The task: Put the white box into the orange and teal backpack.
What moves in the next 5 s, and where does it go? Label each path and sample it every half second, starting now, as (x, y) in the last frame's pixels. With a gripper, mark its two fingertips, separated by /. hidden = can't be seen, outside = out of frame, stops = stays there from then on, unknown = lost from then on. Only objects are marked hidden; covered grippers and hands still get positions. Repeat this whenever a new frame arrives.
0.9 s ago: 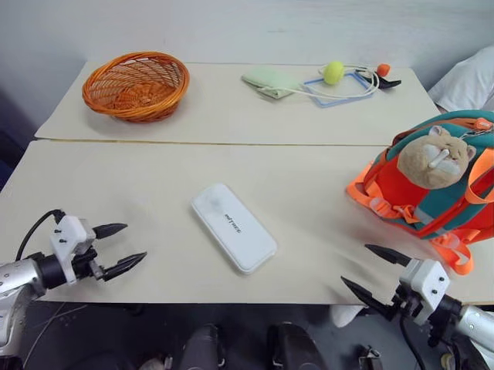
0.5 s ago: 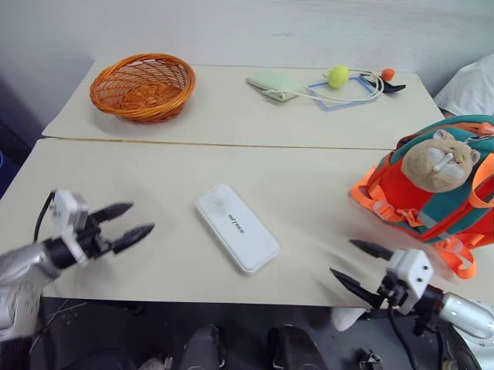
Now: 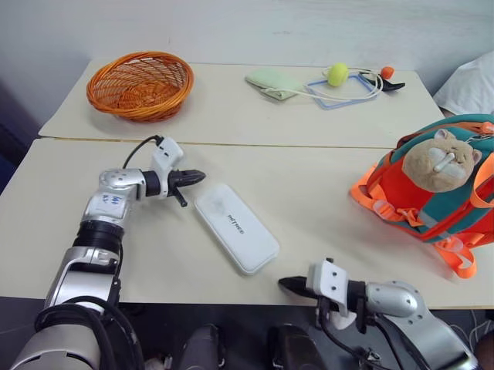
white box: (235, 228) (243, 234) (251, 233) (258, 232) (261, 231) (258, 214) (251, 198) (239, 183) (226, 183) (195, 169) (174, 151)
orange and teal backpack: (446, 185) (448, 185) (448, 186) (449, 186) (450, 187) (450, 187) (450, 187) (445, 183) (436, 176) (352, 182) (319, 179)
plush hamster zipper charm: (439, 163) (443, 162) (444, 162) (446, 163) (447, 163) (448, 164) (447, 163) (436, 160) (396, 139) (280, 159) (287, 184)
left gripper: (205, 176)/(205, 174) (207, 203)/(206, 200) (214, 208)/(209, 210) (222, 213)/(212, 220) (232, 217)/(221, 228) (239, 209)/(232, 216) (235, 202)/(231, 201) (223, 193)/(220, 186) (213, 193)/(210, 184) (185, 179)/(181, 171) (164, 167)/(160, 159)
right gripper: (278, 282)/(279, 280) (287, 257)/(289, 254) (296, 246)/(297, 244) (304, 235)/(305, 233) (308, 226)/(310, 224) (310, 234)/(313, 226) (368, 249)/(392, 234) (457, 237)/(492, 225) (385, 196)/(404, 187) (288, 219)/(302, 210) (310, 214)/(320, 204)

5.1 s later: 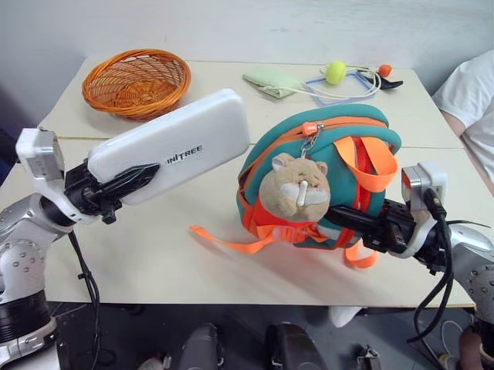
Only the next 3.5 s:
white box: (171, 147) (221, 163) (295, 171) hidden hidden hidden hidden hidden
orange and teal backpack: (316, 177) (322, 180) (329, 180) (325, 181) (322, 181) (322, 183) (317, 175) (314, 186)
plush hamster zipper charm: (296, 189) (297, 191) (302, 191) (298, 195) (294, 198) (290, 199) (233, 150) (223, 202)
left gripper: (161, 165)/(157, 157) (211, 179)/(207, 170) (293, 179)/(289, 169) (253, 187)/(254, 149) (284, 221)/(286, 160) (286, 210)/(284, 176) (231, 150)/(223, 133) (224, 200)/(213, 188)
right gripper: (320, 211)/(330, 201) (315, 217)/(326, 207) (313, 220)/(323, 209) (311, 219)/(321, 208) (308, 214)/(318, 205) (303, 214)/(313, 204) (298, 208)/(309, 200) (301, 211)/(311, 203)

